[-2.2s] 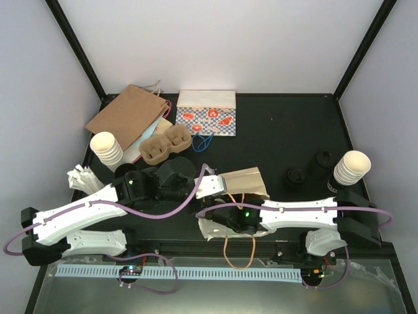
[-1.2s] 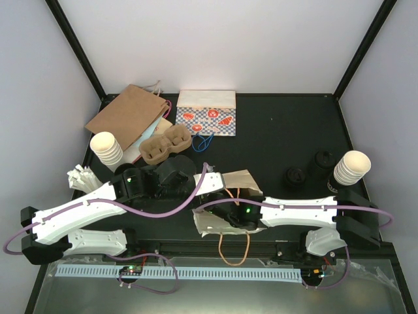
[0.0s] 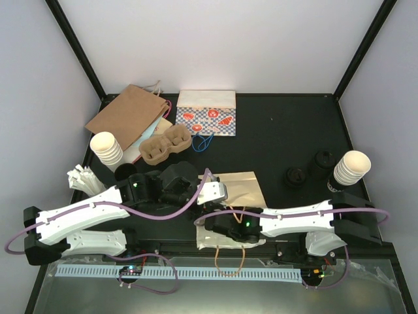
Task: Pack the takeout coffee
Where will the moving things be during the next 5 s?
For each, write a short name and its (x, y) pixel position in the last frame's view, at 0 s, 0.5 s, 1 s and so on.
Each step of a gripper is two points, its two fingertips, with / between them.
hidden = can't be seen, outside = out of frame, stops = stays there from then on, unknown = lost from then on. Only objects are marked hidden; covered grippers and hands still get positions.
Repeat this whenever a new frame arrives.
cream paper bag with orange handles: (231, 210) (230, 210) (231, 213) (231, 211) (232, 213) (231, 213) (230, 210) (230, 206) (229, 205) (227, 201) (224, 195)
robot's left gripper: (222, 207)/(222, 207) (222, 204)/(222, 204) (223, 206)/(223, 206) (223, 206)/(223, 206) (225, 207)/(225, 207) (226, 202)/(226, 202) (227, 200)/(227, 200) (231, 200)/(231, 200) (220, 183)/(220, 183) (210, 181)/(210, 181) (207, 170)/(207, 170)
robot's right gripper: (227, 193)/(227, 193) (228, 191)/(228, 191) (231, 199)/(231, 199) (229, 203)/(229, 203) (228, 210)/(228, 210) (225, 211)/(225, 211) (223, 204)/(223, 204) (223, 193)/(223, 193) (224, 201)/(224, 201) (223, 210)/(223, 210) (222, 216)/(222, 216)

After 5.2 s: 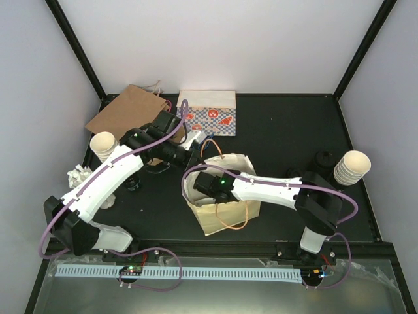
cream paper bag with orange handles: (223, 193) (225, 197) (227, 200) (227, 201) (228, 202) (228, 202) (224, 189) (222, 188) (221, 191) (224, 195) (226, 190)
brown pulp cup carrier: hidden hidden hidden hidden hidden hidden (223, 194) (223, 190) (223, 185) hidden (226, 185)
robot's left gripper: (206, 168)/(206, 168) (207, 169)/(207, 169) (208, 171)/(208, 171) (209, 172)/(209, 172) (210, 173)/(210, 173) (211, 174)/(211, 174) (211, 166)/(211, 166) (206, 159)/(206, 159) (213, 178)/(213, 178) (218, 199)/(218, 199) (217, 188)/(217, 188)
robot's right gripper: (221, 213)/(221, 213) (221, 199)/(221, 199) (238, 218)/(238, 218) (235, 217)/(235, 217) (231, 214)/(231, 214) (239, 222)/(239, 222) (221, 189)/(221, 189) (216, 179)/(216, 179) (221, 218)/(221, 218) (223, 226)/(223, 226) (228, 209)/(228, 209)

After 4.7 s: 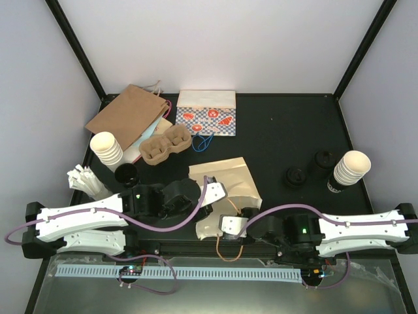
cream paper bag with orange handles: (225, 196) (228, 184) (232, 163) (236, 154) (238, 150) stops
brown pulp cup carrier: hidden (226, 185) (233, 172) (235, 167) stops
robot's left gripper: (217, 197)/(217, 197) (214, 165)/(214, 165) (218, 140)/(218, 140) (216, 125)/(225, 124) (183, 123)/(204, 128) (149, 137)/(174, 137) (116, 148)/(134, 144) (110, 140)/(121, 137) (109, 139)/(117, 137) (112, 139)/(113, 138) (107, 137)/(107, 137)
robot's right gripper: (224, 218)/(224, 218) (237, 182)/(238, 182) (244, 146)/(255, 140) (255, 138)/(275, 132) (259, 142)/(289, 137) (258, 141)/(288, 136) (263, 145)/(294, 141) (261, 149)/(290, 144) stops

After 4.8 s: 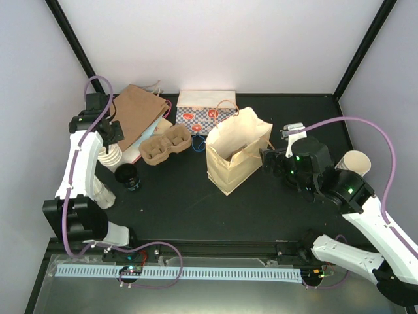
white paper cup: (104, 146) (101, 139) (142, 160) (178, 183) (195, 194) stops
robot's left gripper: (110, 138)/(110, 138) (103, 126)/(103, 126) (128, 128)/(128, 128) (176, 174)/(176, 174) (198, 190)/(198, 190) (200, 185)/(212, 189) (185, 169)/(202, 173) (174, 168)/(191, 173) (172, 165)/(192, 172) (166, 166)/(189, 174) (166, 167)/(189, 176)
robot's right gripper: (261, 150)/(290, 144) (261, 150)/(290, 144) (261, 155)/(289, 150) (273, 161)/(302, 161) (281, 158)/(310, 160) (275, 161)/(304, 162) (287, 147)/(318, 151) (301, 147)/(323, 158) (290, 164)/(312, 178) (286, 167)/(306, 180) (287, 169)/(304, 179)

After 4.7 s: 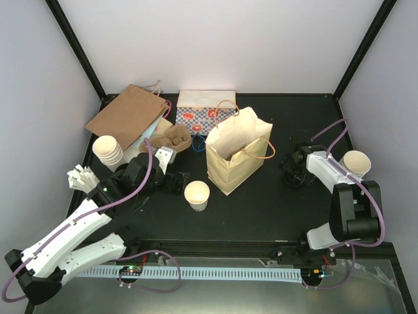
black cup lid: (295, 177) (295, 177) (295, 177) (291, 177) (286, 177) (281, 182) (275, 190) (272, 194) stops
robot's right gripper: (286, 168)/(305, 179) (287, 169)/(304, 179) (289, 165)/(306, 175) (290, 166)/(307, 176) (284, 165)/(303, 173) (271, 184)/(291, 190) (271, 186)/(291, 193) (273, 185)/(297, 193) (283, 171)/(304, 182) (283, 170)/(303, 182) (287, 171)/(302, 180)

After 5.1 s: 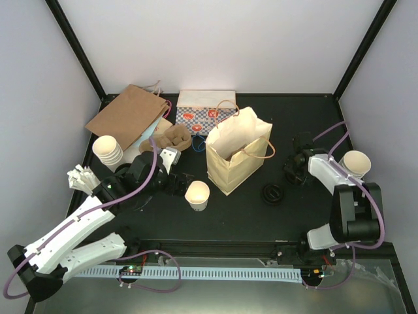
black cup lid: (272, 194) (272, 194) (256, 196) (213, 201) (200, 196) (197, 193) stops
robot's left gripper: (171, 169)/(193, 178) (171, 169)/(193, 177) (169, 173)/(191, 178) (166, 185)/(183, 183) (165, 180)/(176, 177) (168, 183)/(176, 179) (173, 184)/(179, 181) (175, 184)/(181, 181) (176, 185)/(182, 182) (175, 185)/(181, 182) (177, 188)/(182, 185)
robot's right gripper: (288, 169)/(304, 178) (275, 172)/(293, 177) (244, 198)/(262, 194) (205, 207)/(221, 194) (192, 201)/(206, 186) (189, 196)/(204, 181) (189, 197)/(203, 182) (189, 199)/(203, 183) (188, 196)/(201, 181) stops

